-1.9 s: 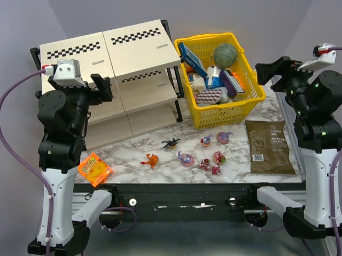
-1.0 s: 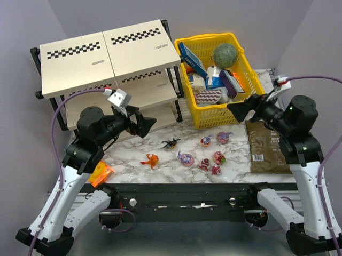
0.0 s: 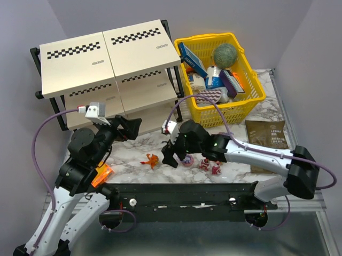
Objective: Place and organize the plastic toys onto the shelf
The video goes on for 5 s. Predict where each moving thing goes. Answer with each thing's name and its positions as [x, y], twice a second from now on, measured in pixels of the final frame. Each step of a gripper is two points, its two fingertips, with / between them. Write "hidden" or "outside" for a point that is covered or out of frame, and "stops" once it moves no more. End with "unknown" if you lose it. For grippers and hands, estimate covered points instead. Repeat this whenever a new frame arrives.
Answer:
orange dragon toy: [152, 160] [152, 160] [152, 160] [152, 158] [157, 145] [169, 131] [183, 121] [196, 112] [197, 113] stops
robot's left gripper: [123, 117]/[140, 118] [115, 119]/[134, 121] [113, 120]/[132, 122] [113, 121]/[131, 123] [120, 119]/[138, 122] [132, 111]/[147, 120] [167, 115]/[179, 129] [184, 115]/[192, 124] [187, 112]/[195, 119] [192, 114]/[196, 118] [194, 115]/[194, 115]
robot's right gripper: [163, 161]/[170, 147] [155, 167]/[159, 152] [151, 165]/[156, 152] [150, 159]/[153, 154] [153, 142]/[158, 138] [177, 127]/[184, 125] [193, 110]/[201, 110] [197, 109]/[205, 110] stops

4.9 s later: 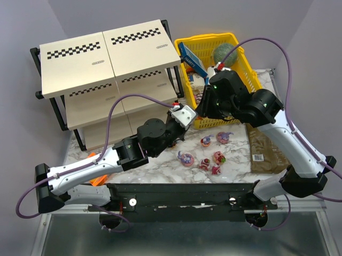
orange dragon toy: [198, 114] hidden [200, 114] [198, 112] [173, 82] [156, 64] [145, 54] [128, 52] [110, 58] [95, 64] [90, 63]
robot's left gripper: [194, 115]/[194, 115] [195, 115]/[196, 115] [195, 114]/[195, 114] [192, 113]/[192, 113] [169, 90]/[169, 90] [138, 52]/[138, 52] [137, 55]/[137, 55] [122, 53]/[122, 53] [92, 58]/[92, 58] [86, 65]/[86, 65] [81, 64]/[81, 64]
robot's right gripper: [197, 111]/[205, 112] [197, 111]/[205, 112] [197, 111]/[205, 112] [188, 100]/[205, 103] [222, 79]/[238, 85] [213, 99]/[230, 103] [215, 102]/[232, 106] [212, 103]/[230, 106] [207, 104]/[225, 105] [201, 107]/[219, 107] [198, 107]/[216, 105]

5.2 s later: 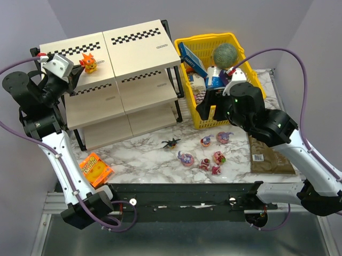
orange dragon toy: [89, 63] [89, 63] [86, 62] [86, 61] [82, 61] stops
robot's left gripper: [81, 66]/[82, 66] [81, 67]/[81, 67] [77, 63]/[81, 66] [72, 62]/[78, 65] [68, 61]/[74, 63] [67, 60]/[72, 62] [39, 44]/[65, 53] [50, 53]/[83, 59] [127, 115]/[140, 127] [141, 133]/[152, 143] [154, 135]/[169, 141]
robot's right gripper: [198, 107]/[216, 105] [197, 107]/[215, 104] [196, 106]/[215, 104] [196, 107]/[215, 104] [196, 109]/[214, 106] [196, 109]/[214, 107] [196, 109]/[214, 107] [198, 102]/[218, 100] [195, 112]/[214, 110] [182, 134]/[197, 127] [173, 142]/[187, 135]

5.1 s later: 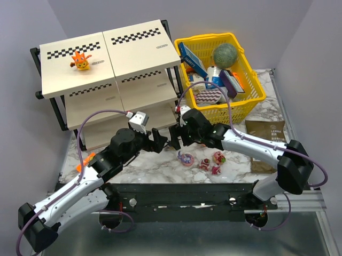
black-winged yellow toy: [172, 143] [172, 143] [172, 143] [172, 143] [173, 143] [172, 142] [173, 136] [179, 136] stops
robot's left gripper: [151, 132]/[167, 137] [144, 134]/[160, 136] [142, 136]/[158, 138] [141, 135]/[158, 137] [141, 135]/[158, 137] [144, 137]/[160, 140] [153, 136]/[165, 143] [160, 126]/[170, 135] [167, 132]/[174, 140] [169, 135]/[174, 141] [171, 138]/[173, 139]
robot's right gripper: [172, 143]/[185, 136] [170, 143]/[180, 138] [168, 143]/[177, 138] [168, 141]/[174, 138] [169, 141]/[174, 139] [168, 142]/[173, 140] [168, 132]/[173, 129] [174, 133]/[178, 132] stops

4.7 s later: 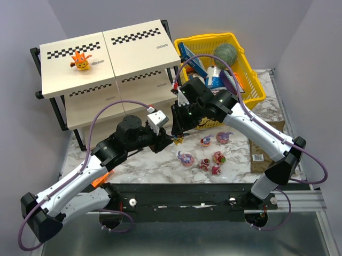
black-winged yellow toy: [179, 138] [179, 138] [179, 135] [178, 123] [176, 91] [172, 62] [163, 55] [156, 53] [152, 52] [148, 50] [147, 49]
robot's left gripper: [170, 137]/[173, 141] [172, 139]/[172, 139] [172, 138]/[172, 138] [170, 131]/[170, 131] [168, 96]/[168, 96] [160, 55]/[160, 55] [151, 57]/[151, 57] [147, 57]/[147, 57] [142, 55]/[142, 55] [138, 53]/[138, 53] [137, 50]/[138, 53]
robot's right gripper: [173, 134]/[178, 132] [173, 133]/[178, 132] [172, 131]/[181, 127] [176, 115]/[192, 111] [199, 110]/[216, 109] [204, 112]/[220, 111] [200, 113]/[217, 112] [199, 114]/[215, 112] [196, 117]/[212, 115] [193, 119]/[209, 117] [192, 119]/[208, 117]

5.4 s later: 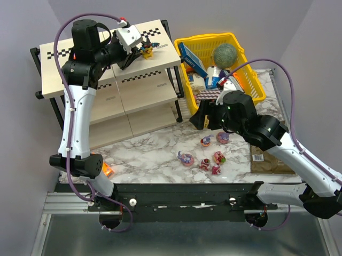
robot's left gripper: [136, 48]/[139, 53] [135, 45]/[138, 49] [133, 48]/[136, 53] [127, 48]/[134, 57] [133, 72]/[147, 94] [152, 123]/[160, 141] [170, 146]/[183, 152] [175, 152]/[183, 153] [175, 155]/[181, 155] [180, 155]/[181, 155] [183, 143]/[183, 143]
robot's right gripper: [191, 119]/[207, 117] [191, 119]/[207, 117] [192, 120]/[208, 118] [193, 119]/[209, 118] [192, 123]/[210, 121] [184, 141]/[199, 134] [192, 139]/[209, 137] [201, 140]/[219, 140] [202, 141]/[220, 140] [203, 140]/[221, 140] [198, 142]/[214, 136]

